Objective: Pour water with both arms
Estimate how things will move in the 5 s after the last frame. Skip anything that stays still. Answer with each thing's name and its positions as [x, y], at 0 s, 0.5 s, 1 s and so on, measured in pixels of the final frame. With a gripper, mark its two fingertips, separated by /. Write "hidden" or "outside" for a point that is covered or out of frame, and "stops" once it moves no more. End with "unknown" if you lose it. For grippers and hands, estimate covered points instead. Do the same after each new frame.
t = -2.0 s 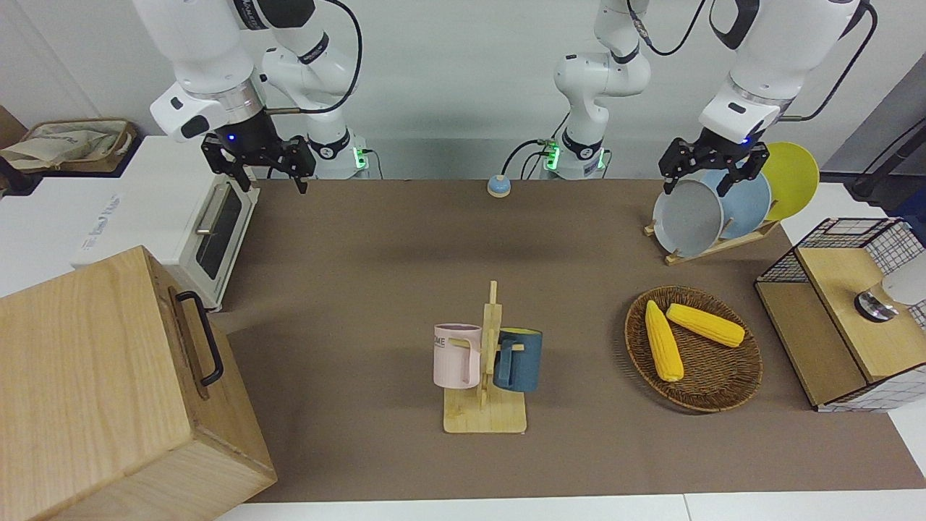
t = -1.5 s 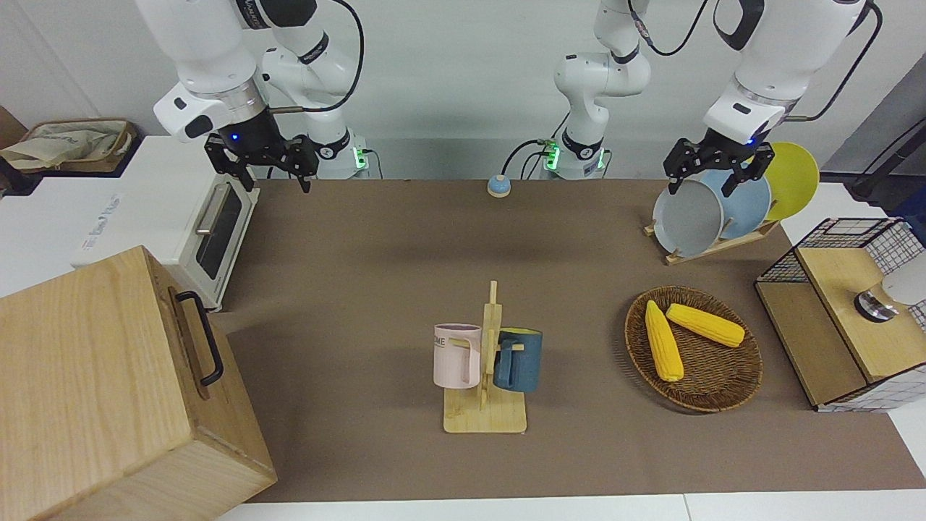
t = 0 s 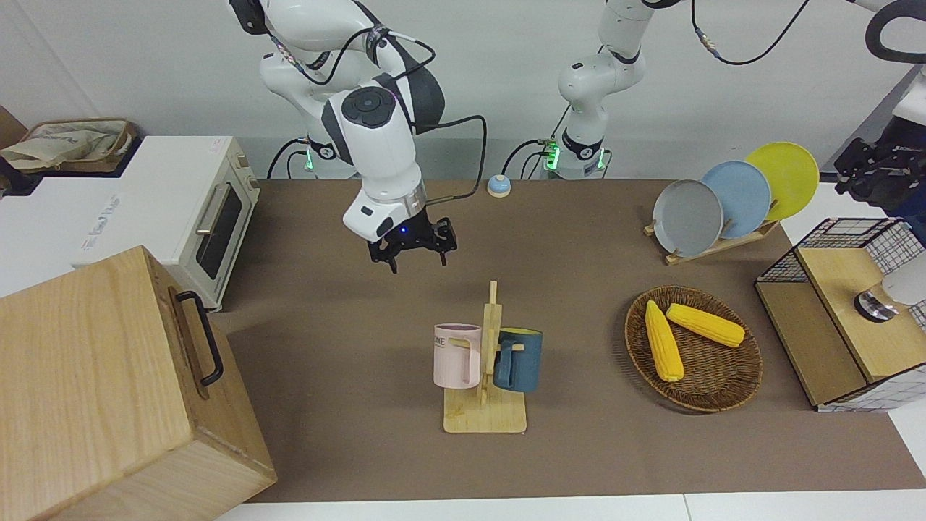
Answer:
pink mug: [457, 356] [457, 356] [457, 356] [455, 358] [454, 360] [449, 357] [429, 346] [400, 328] [386, 302] [415, 264] [483, 259]
white bottle with silver top: [903, 287] [903, 287] [903, 287] [903, 287] [903, 287] [903, 288] [906, 284] [912, 268] [906, 239] [866, 216] [801, 209]
left gripper: [394, 272]/[444, 265] [403, 312]/[455, 303] [408, 336]/[455, 326] [422, 346]/[441, 334] [425, 348]/[434, 339] [422, 346]/[428, 338] [402, 333]/[409, 324] [374, 314]/[382, 305] [360, 290]/[370, 283] [393, 254]/[403, 250] [464, 249]/[474, 245]
right gripper: [839, 192]/[888, 204] [866, 226]/[915, 235] [880, 258]/[923, 263] [886, 276]/[921, 275] [890, 285]/[919, 277] [893, 289]/[919, 278] [902, 285]/[922, 274] [915, 266]/[925, 257] [909, 237]/[921, 230] [843, 225]/[881, 215] [778, 220]/[815, 209]

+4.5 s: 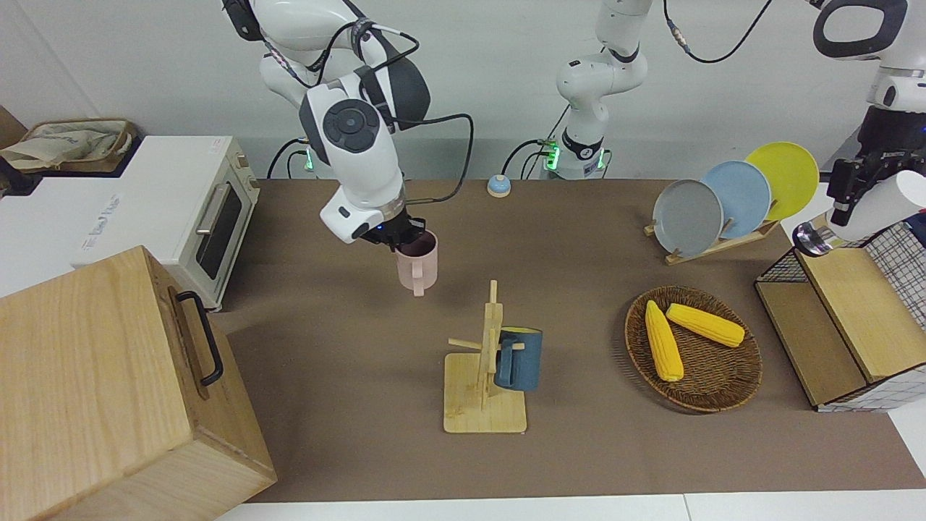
pink mug: [417, 262] [488, 259] [544, 257] [557, 260] [560, 266] stops
white bottle with silver top: [864, 214] [797, 209] [734, 203] [687, 196] [657, 198] [641, 197] [624, 196] [595, 188] [582, 184] [572, 195] [567, 210]
left gripper: [395, 252]/[405, 247] [468, 248]/[479, 245] [529, 247]/[538, 244] [545, 253]/[555, 247] [535, 253]/[550, 249] [488, 232]/[520, 233] [442, 211]/[489, 216] [333, 205]/[385, 211] [276, 197]/[332, 200] [264, 195]/[320, 198] [245, 195]/[301, 198]
right gripper: [839, 224]/[878, 214] [773, 219]/[811, 209] [711, 212]/[748, 203] [666, 204]/[703, 197] [638, 204]/[674, 198] [622, 203]/[658, 197] [606, 201]/[642, 196] [577, 193]/[612, 188] [566, 187]/[599, 184] [556, 197]/[589, 195] [553, 211]/[586, 210]

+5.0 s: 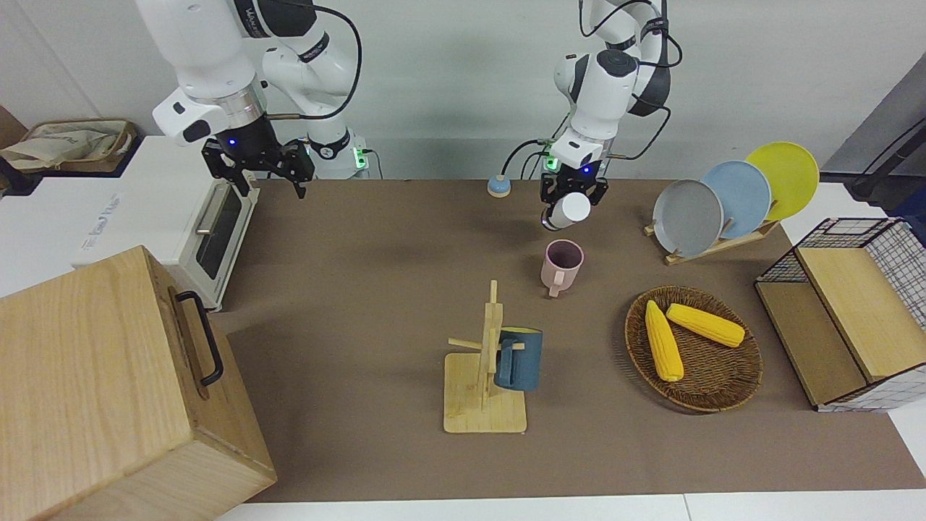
white bottle with silver top: [567, 210] [570, 218] [573, 224] [573, 233] [573, 231] [573, 230] [573, 228] [574, 225] [575, 220] stops
left gripper: [245, 195]/[301, 198] [215, 194]/[274, 197] [214, 194]/[273, 196] [231, 191]/[289, 194] stops
right gripper: [553, 211]/[586, 210] [554, 219]/[587, 218] [557, 222]/[590, 222] [557, 229]/[589, 229] [558, 227]/[589, 227] [558, 225]/[590, 225] [559, 223]/[591, 223] [560, 221]/[591, 221] stops

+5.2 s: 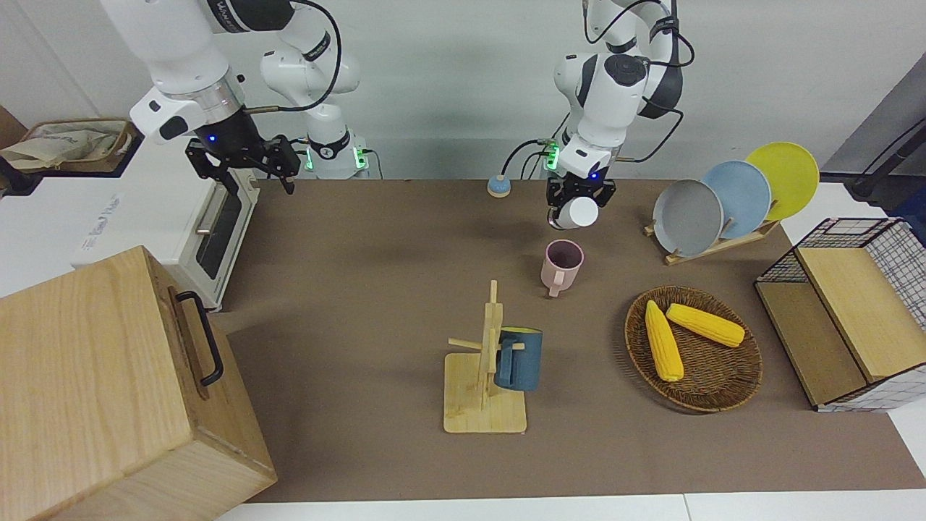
white bottle with silver top: [574, 213] [650, 219] [726, 225] [851, 238] [905, 262] [921, 264] [910, 270] [902, 275] stops
right gripper: [558, 216]/[592, 214] [631, 224]/[667, 220] [704, 233]/[742, 225] [821, 251]/[863, 239] [900, 264]/[919, 254] outside [898, 272]/[925, 262] [895, 276]/[922, 266] [888, 281]/[919, 269] [888, 274]/[923, 268] [876, 252]/[922, 255]

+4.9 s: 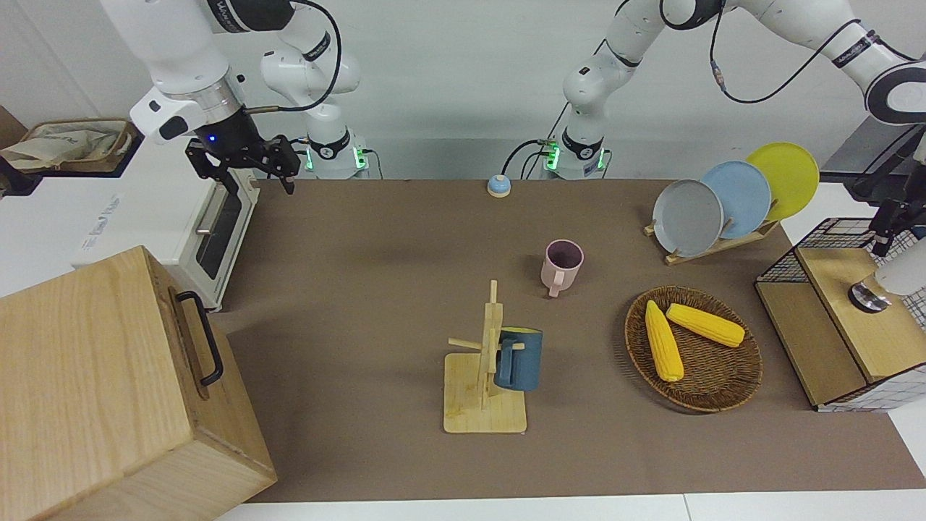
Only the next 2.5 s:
right gripper: [878, 256]/[923, 259] [865, 225]/[915, 231] [831, 184]/[882, 195] [772, 193]/[823, 192] [745, 198]/[795, 195] [719, 201]/[769, 198]

